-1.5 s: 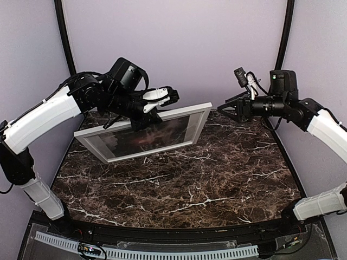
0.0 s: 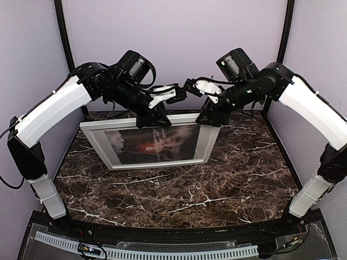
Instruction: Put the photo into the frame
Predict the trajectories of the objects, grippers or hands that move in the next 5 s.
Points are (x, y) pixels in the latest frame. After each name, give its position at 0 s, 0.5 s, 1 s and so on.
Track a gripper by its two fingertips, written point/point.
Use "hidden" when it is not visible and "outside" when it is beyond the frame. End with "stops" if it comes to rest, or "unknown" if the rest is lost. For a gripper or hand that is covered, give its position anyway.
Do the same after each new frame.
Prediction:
white picture frame with sunset photo: (155, 144) (155, 143) (155, 143) (157, 140) (162, 135) (170, 131) (177, 132) (185, 132) (187, 142) (186, 148) (186, 153)
robot's left gripper: (169, 121)/(170, 125) (169, 122)/(169, 126) (169, 122)/(169, 126) (168, 122)/(168, 129) (165, 109)/(168, 133) (118, 58)/(140, 77) (114, 79)/(137, 92) (128, 102)/(149, 115) (132, 106)/(153, 118) (134, 107)/(154, 120) (135, 109)/(155, 122)
robot's right gripper: (197, 123)/(201, 113) (196, 124)/(200, 115) (196, 125)/(200, 117) (196, 127)/(199, 119) (196, 124)/(197, 122) (201, 115)/(202, 112) (217, 101)/(220, 101) (219, 126)/(221, 128) (224, 146)/(225, 148) (224, 162)/(226, 166) (224, 169)/(227, 175)

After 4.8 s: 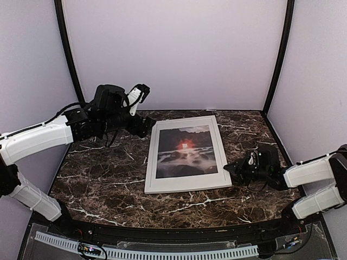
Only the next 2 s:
robot's left gripper: (135, 108)/(155, 121) (134, 110)/(154, 123) (108, 122)/(129, 126) (88, 118)/(108, 118) (78, 119)/(98, 119)
robot's right gripper: (224, 167)/(227, 172) (226, 159)/(231, 165) (228, 129)/(246, 133) (236, 126)/(256, 127) (249, 120)/(269, 121)

